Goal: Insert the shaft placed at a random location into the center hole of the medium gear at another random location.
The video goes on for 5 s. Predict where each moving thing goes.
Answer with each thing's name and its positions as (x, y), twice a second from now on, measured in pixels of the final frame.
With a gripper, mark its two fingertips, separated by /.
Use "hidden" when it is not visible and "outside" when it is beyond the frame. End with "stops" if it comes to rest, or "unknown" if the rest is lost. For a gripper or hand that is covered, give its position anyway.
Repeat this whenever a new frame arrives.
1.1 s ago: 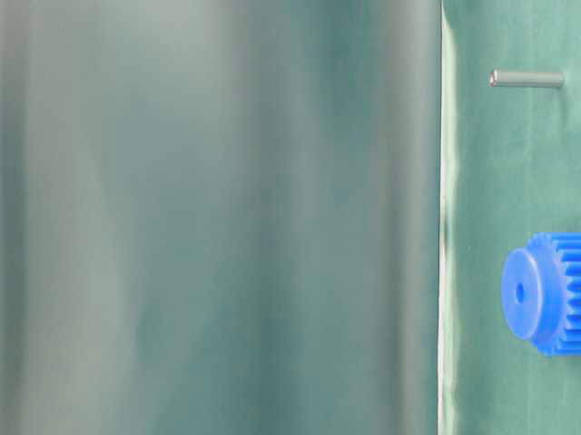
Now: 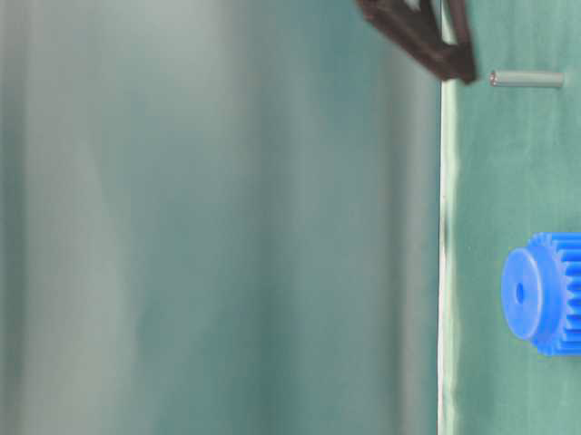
silver metal shaft: (527, 79) (527, 79) (526, 79) (460, 87) (442, 136) (447, 228) (469, 295) (504, 292) (533, 289) (539, 288) (543, 287)
black robot gripper: (471, 80)/(447, 77) (513, 92)/(488, 86) (501, 91)/(493, 89) (432, 97)/(427, 94) (415, 147)/(411, 144) (417, 241)/(414, 236) (438, 309)/(435, 303) (475, 305)/(471, 299) (506, 302)/(501, 296) (511, 301)/(507, 296) (504, 302)/(498, 295)

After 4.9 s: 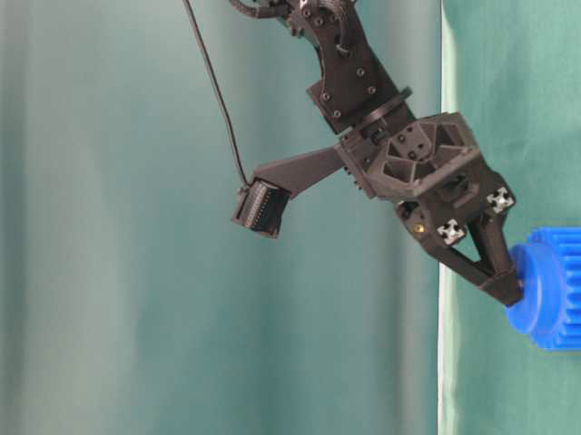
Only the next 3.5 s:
black robot gripper: (516, 301)/(511, 295) (457, 307)/(447, 295) (402, 297)/(396, 287) (378, 193)/(374, 188) (378, 114)/(370, 113) (382, 75)/(368, 80) (375, 35)/(361, 47) outside

